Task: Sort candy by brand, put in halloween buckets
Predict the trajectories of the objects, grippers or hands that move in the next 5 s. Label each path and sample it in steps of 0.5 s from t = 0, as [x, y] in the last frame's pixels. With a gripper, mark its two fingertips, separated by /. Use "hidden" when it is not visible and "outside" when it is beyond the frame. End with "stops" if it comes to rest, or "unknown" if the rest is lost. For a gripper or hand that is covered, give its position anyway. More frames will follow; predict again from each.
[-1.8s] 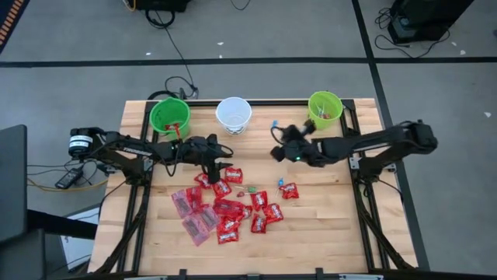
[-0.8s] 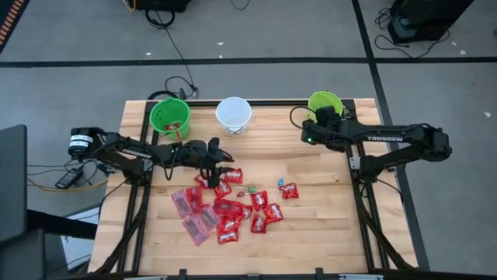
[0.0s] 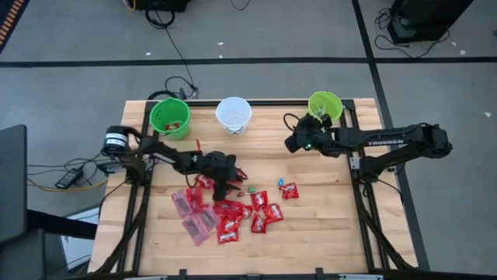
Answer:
green lollipop: [249, 189] [249, 189] [255, 173] [255, 169] [255, 165] [266, 156] [315, 117] [317, 140] [319, 163] [324, 181] hidden
robot's left gripper: [243, 182]/[241, 189] [240, 186]/[239, 187] [245, 174]/[245, 174] [244, 168]/[244, 168] [244, 168]/[244, 168] [243, 165]/[244, 170] [242, 166]/[242, 175] stops
robot's right gripper: [294, 127]/[302, 122] [293, 128]/[301, 122] [272, 155]/[276, 147] [256, 173]/[257, 162] [255, 170]/[256, 162] [257, 163]/[258, 158] [288, 126]/[293, 123] [313, 111]/[322, 108] [301, 125]/[313, 119] [313, 174]/[319, 164] [324, 186]/[327, 176]

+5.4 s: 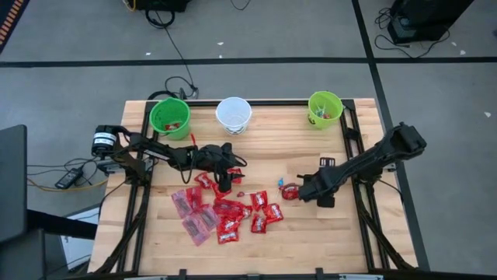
robot's right gripper: [325, 187]/[326, 176] [330, 189]/[330, 178] [326, 183]/[326, 178] [317, 166]/[320, 161] [318, 141]/[323, 137] [327, 114]/[333, 112] [323, 106]/[335, 102] [296, 143]/[301, 133] [277, 168]/[280, 158] [280, 188]/[281, 178] [279, 188]/[281, 177]

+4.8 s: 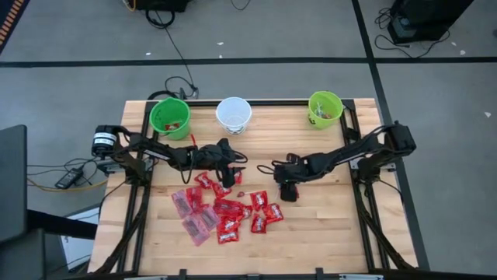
blue lollipop: [280, 184] hidden hidden hidden hidden [322, 114] stops
robot's left gripper: [244, 158]/[245, 167] [244, 158]/[245, 167] [243, 158]/[245, 167] [243, 158]/[245, 167] [244, 159]/[245, 168] [239, 163]/[240, 172] [225, 162]/[226, 171] [229, 161]/[231, 170] [232, 160]/[233, 169] stops
robot's right gripper: [280, 186]/[282, 175] [281, 186]/[282, 179] [282, 157]/[283, 154] [319, 105]/[325, 103] [302, 126]/[310, 118] [284, 162]/[288, 153] [273, 172]/[276, 163] [247, 193]/[248, 183] [249, 196]/[249, 191] [249, 194]/[248, 189] [245, 198]/[244, 193]

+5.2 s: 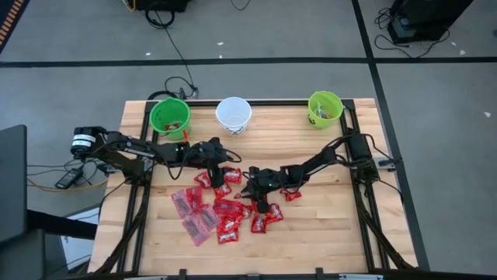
dark pink lollipop: [239, 196] [249, 175] hidden hidden hidden hidden hidden hidden [322, 114] stops
red Skittles packet: [234, 175] [234, 175] [234, 175] [234, 175] [233, 175] [233, 176] [234, 174] [237, 170] [240, 168] stops
robot's left gripper: [233, 159]/[234, 169] [233, 155]/[235, 164] [232, 147]/[235, 157] [234, 149]/[236, 158] [237, 157]/[239, 166] [238, 168]/[238, 177] [234, 168]/[234, 177] [233, 174]/[233, 175] [243, 165]/[243, 165] [243, 168]/[243, 168] [243, 169]/[243, 169]
robot's right gripper: [243, 199]/[243, 194] [247, 175]/[247, 175] [285, 128]/[285, 128] [318, 104]/[319, 104] [321, 105]/[331, 102] [290, 114]/[299, 108] [272, 121]/[279, 113] [265, 129]/[270, 120] [257, 161]/[257, 152] [248, 170]/[246, 161] [246, 168]/[246, 167]

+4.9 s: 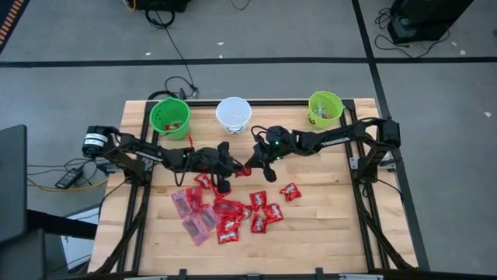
red Skittles packet: [242, 170] [242, 165] [240, 170] [240, 170] [242, 168] [241, 157] [238, 139] [234, 122] stops
red Skittles packet: [221, 188] [221, 188] [221, 188] [221, 188] [221, 188] [221, 188] [221, 188] [221, 188] [221, 189] [222, 184] [225, 177]
long red Twizzlers packet: [228, 207] [228, 207] [228, 207] [228, 207] [228, 207] [228, 207] [228, 207] [228, 207] [225, 206] [221, 203] [217, 199]
robot's left gripper: [243, 168]/[243, 169] [239, 162]/[240, 168] [231, 155]/[233, 163] [225, 151]/[227, 159] [223, 150]/[226, 158] [220, 147]/[223, 155] [221, 147]/[223, 155] [225, 156]/[226, 165] [217, 179]/[216, 186] [223, 171]/[223, 171] [232, 163]/[232, 163]
robot's right gripper: [246, 168]/[245, 166] [242, 144]/[242, 144] [239, 138]/[240, 136] [239, 167]/[239, 159] [242, 169]/[242, 168] [240, 139]/[240, 138] [241, 102]/[242, 101] [237, 115]/[242, 106] [241, 149]/[243, 139] [245, 164]/[246, 155] [241, 172]/[242, 161]

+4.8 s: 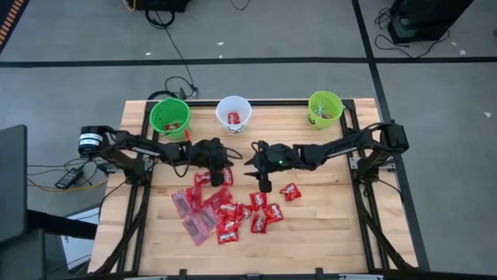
red Skittles packet: [225, 177] [225, 177] [224, 177] [223, 171] [222, 159] [227, 146] [232, 132] [236, 120] stops
red Skittles packet: [203, 178] [203, 178] [203, 178] [203, 178] [203, 178] [203, 178] [203, 178] [204, 178] [205, 177] [210, 174] [216, 170]
robot's left gripper: [233, 165]/[233, 165] [222, 154]/[222, 155] [216, 154]/[217, 155] [219, 152]/[219, 153] [217, 151]/[217, 152] [213, 149]/[213, 151] [208, 155]/[210, 164] [202, 175]/[202, 185] [202, 180]/[202, 183] [217, 166]/[217, 167] [222, 166]/[222, 167]
robot's right gripper: [244, 173]/[245, 164] [231, 173]/[233, 159] [226, 177]/[226, 168] [226, 171]/[227, 171] [226, 156]/[226, 156] [235, 115]/[235, 114] [233, 116]/[238, 109] [227, 141]/[231, 131] [228, 147]/[231, 137] [228, 168]/[227, 158] [227, 172]/[225, 164]

